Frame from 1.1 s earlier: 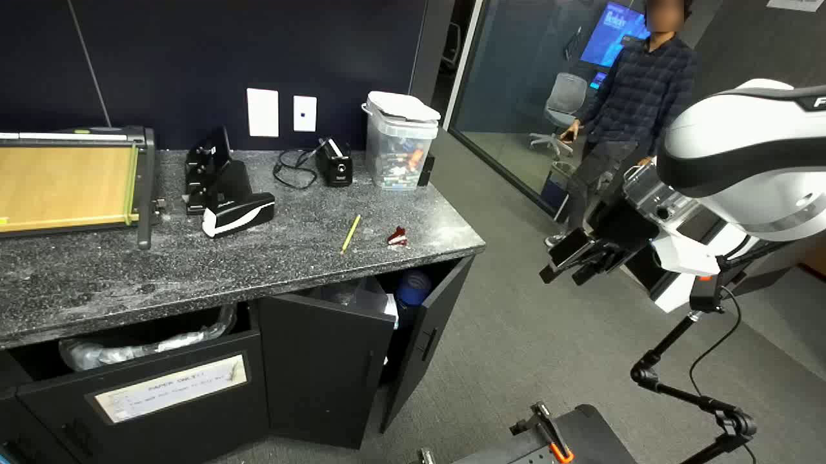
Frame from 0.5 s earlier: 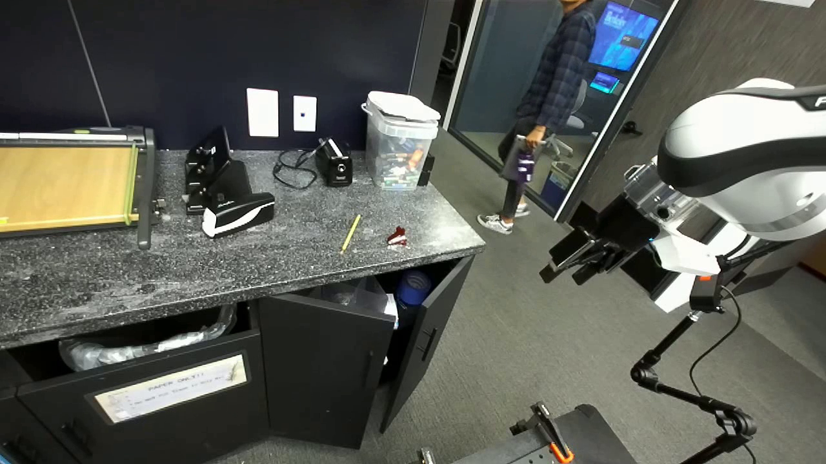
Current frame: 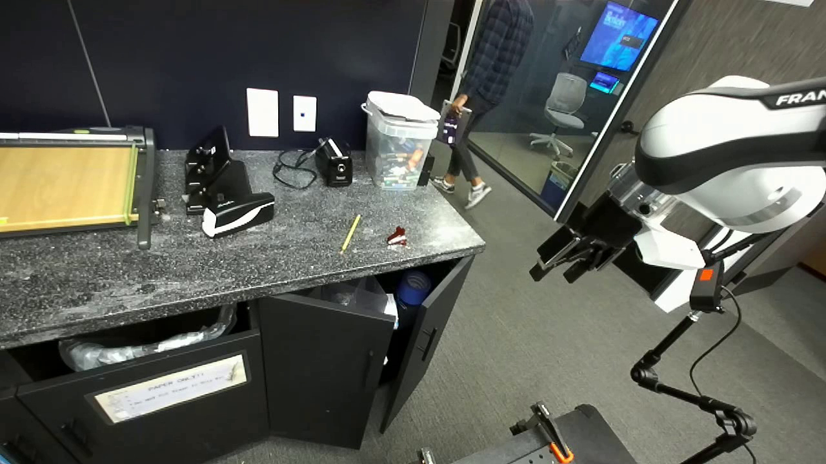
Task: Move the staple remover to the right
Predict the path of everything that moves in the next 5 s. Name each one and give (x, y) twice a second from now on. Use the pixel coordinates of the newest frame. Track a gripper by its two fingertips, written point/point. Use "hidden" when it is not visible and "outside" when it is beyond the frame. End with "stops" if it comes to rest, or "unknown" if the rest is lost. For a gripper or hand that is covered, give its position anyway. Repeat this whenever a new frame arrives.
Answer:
red staple remover: (398, 237) (398, 237) (398, 237) (398, 237) (398, 237) (398, 237) (398, 237) (399, 235) (421, 205) (461, 198) (466, 217)
gripper: (569, 278)/(537, 277) (522, 251)/(489, 250) (467, 233)/(433, 226) (432, 240)/(400, 225) (415, 227)/(388, 207) (411, 234)/(387, 213) (412, 242)/(394, 225) (405, 239)/(398, 232) (428, 211)/(422, 204) (468, 204)/(462, 198) (470, 222)/(464, 216)

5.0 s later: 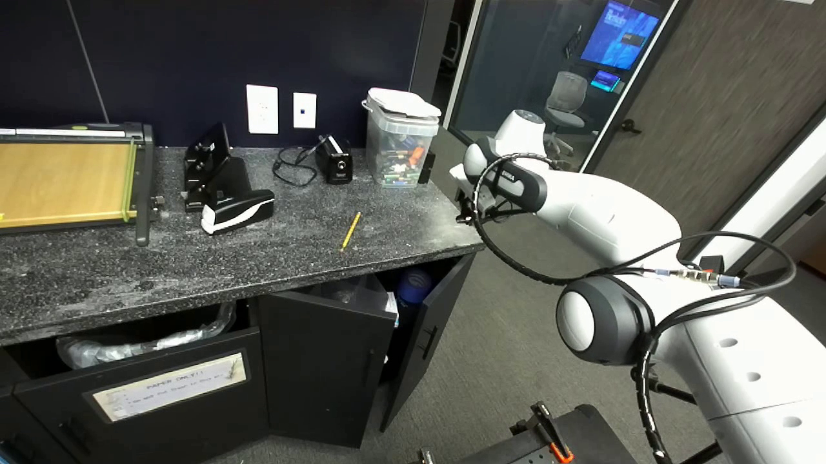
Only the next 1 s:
red staple remover: (466, 217) (463, 230) (462, 233)

